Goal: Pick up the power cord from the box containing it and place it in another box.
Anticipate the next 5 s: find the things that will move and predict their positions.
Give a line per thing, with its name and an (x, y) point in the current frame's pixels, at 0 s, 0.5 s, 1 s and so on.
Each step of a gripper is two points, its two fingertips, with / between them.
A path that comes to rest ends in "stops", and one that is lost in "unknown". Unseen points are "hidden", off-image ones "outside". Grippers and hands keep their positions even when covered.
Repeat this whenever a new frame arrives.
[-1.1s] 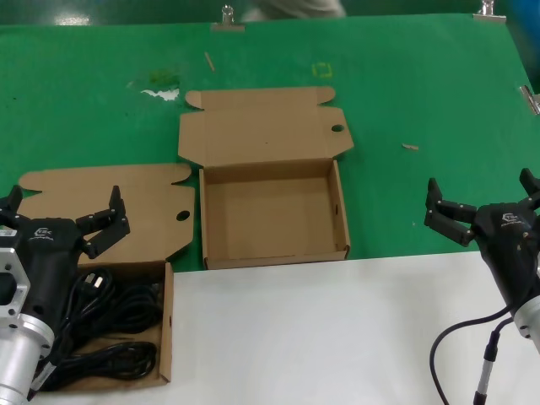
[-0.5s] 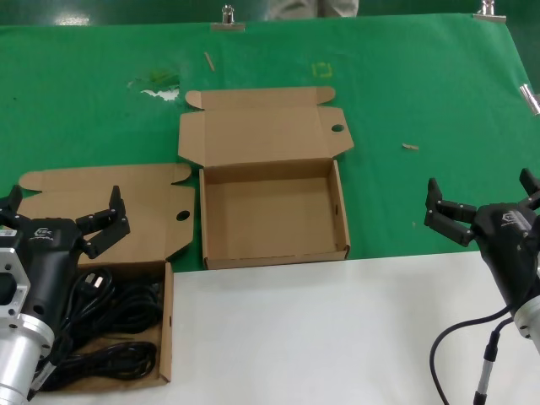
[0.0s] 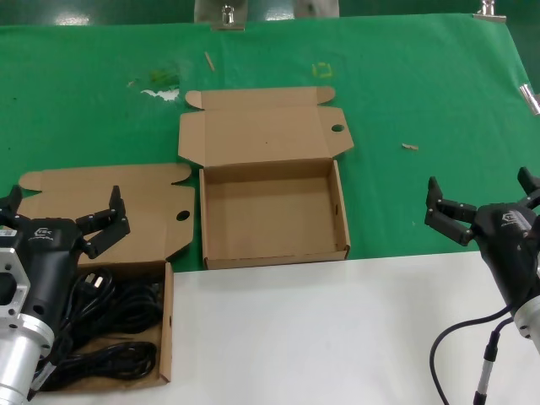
bundled black power cord: (65, 329) (65, 329) (65, 329) (65, 329) (65, 329) (69, 327) (72, 325) (72, 319) (66, 307) (41, 253) (146, 169)
left gripper: (17, 186)/(116, 186) (3, 158)/(45, 154) outside (0, 339)/(16, 343) (0, 356)/(58, 375) (20, 349)/(63, 365) (40, 342)/(69, 355) (49, 332)/(68, 343) (40, 318)/(59, 328) (15, 271)/(34, 279) (127, 186)/(143, 194)
right gripper: (433, 177)/(523, 168) (438, 170)/(512, 163) (450, 163)/(493, 159) (465, 159)/(479, 158) (469, 159)/(474, 159) stops

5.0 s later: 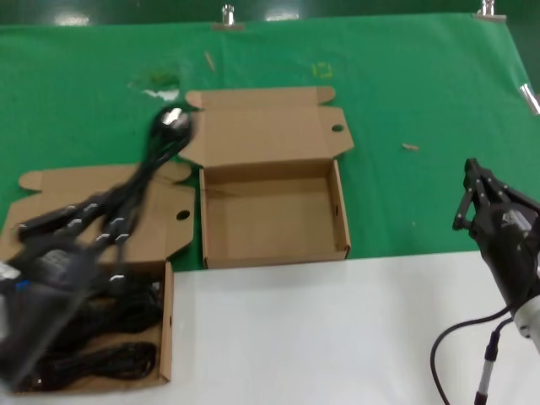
bundled black power cord: (146, 169) (232, 185) (234, 217) (232, 204) (230, 207) (226, 223) (222, 239) (219, 248) stops
left gripper: (127, 186)/(143, 194) (208, 196)/(224, 206) (212, 225)/(226, 236) (211, 211)/(224, 221) (195, 194)/(219, 208) (158, 160)/(209, 182) (122, 126)/(200, 157) (93, 109)/(190, 144) (77, 119)/(180, 150) (61, 134)/(166, 158) (46, 152)/(148, 167)
right gripper: (469, 159)/(474, 159) (469, 159)/(474, 159) (469, 159)/(474, 159) (469, 159)/(474, 159) (469, 159)/(474, 159) (469, 159)/(474, 159) (469, 159)/(474, 159) (467, 160)/(475, 158) (463, 160)/(479, 158) (455, 164)/(490, 160) (445, 170)/(505, 164)

